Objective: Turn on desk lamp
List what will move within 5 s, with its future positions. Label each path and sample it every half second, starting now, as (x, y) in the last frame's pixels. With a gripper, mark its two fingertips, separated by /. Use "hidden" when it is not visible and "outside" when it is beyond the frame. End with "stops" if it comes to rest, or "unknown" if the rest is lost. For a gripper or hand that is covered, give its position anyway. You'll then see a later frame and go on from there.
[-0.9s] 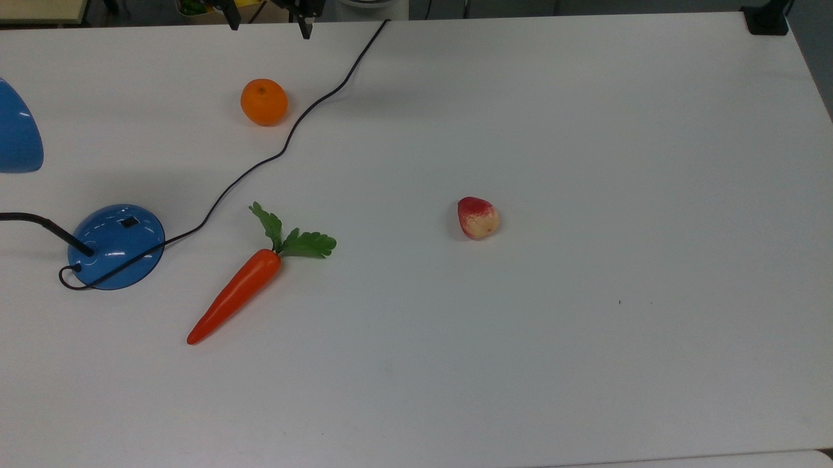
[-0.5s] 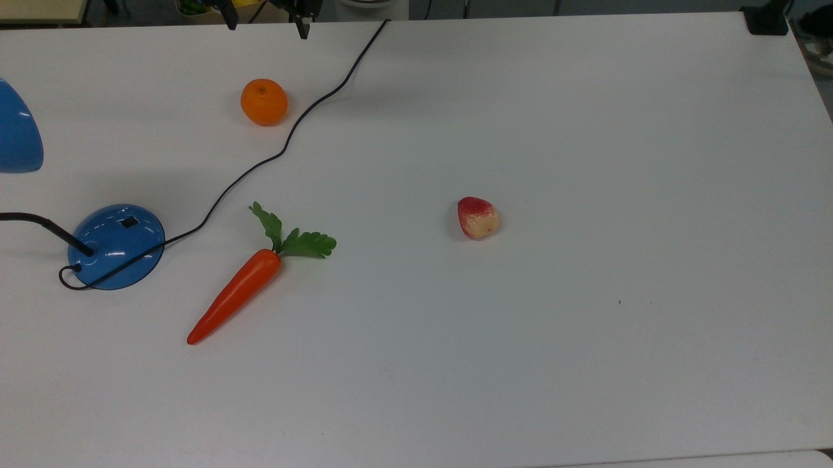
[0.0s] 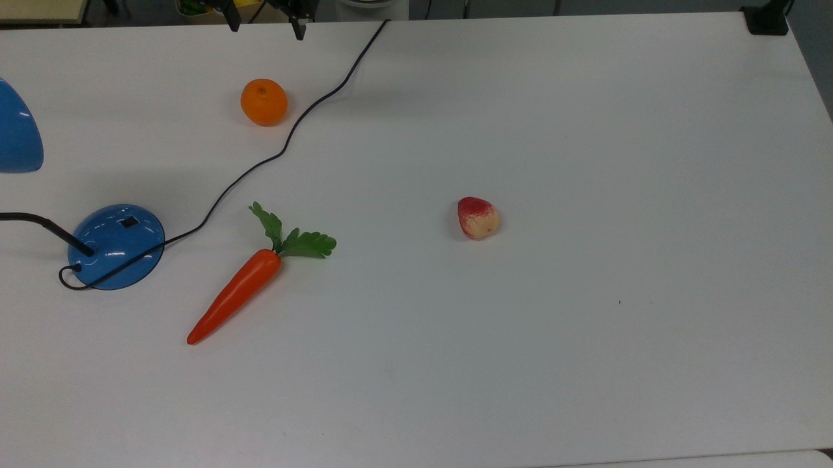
gripper: (238, 26)/(299, 35) (256, 35)/(268, 37) (227, 54)/(228, 54) (228, 81)/(229, 81) (174, 100)/(174, 100) (140, 140)/(141, 140) (124, 173)/(125, 174) (108, 193)/(108, 194) (115, 205)/(115, 205) (119, 210)/(119, 211) (123, 220)/(123, 220)

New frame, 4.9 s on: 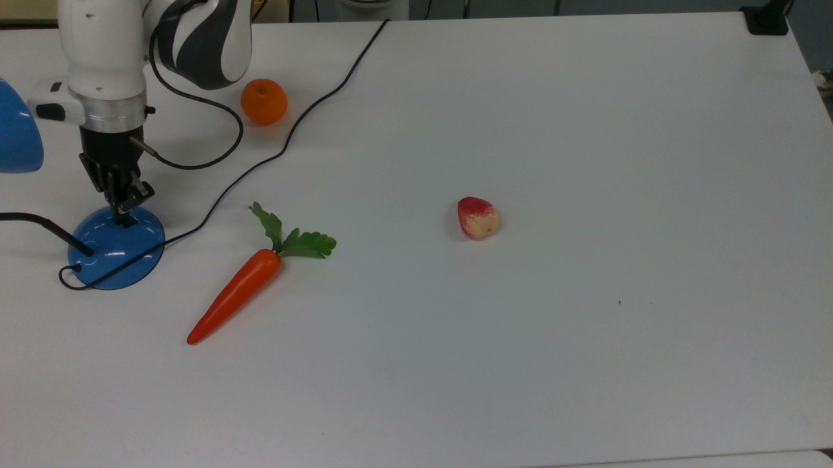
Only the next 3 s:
gripper: (122, 219)/(122, 219) (123, 221)/(124, 221) (122, 223)/(123, 224) (117, 224)/(118, 225) (146, 188)/(146, 189) (215, 115)/(232, 122) (233, 59)/(296, 69)

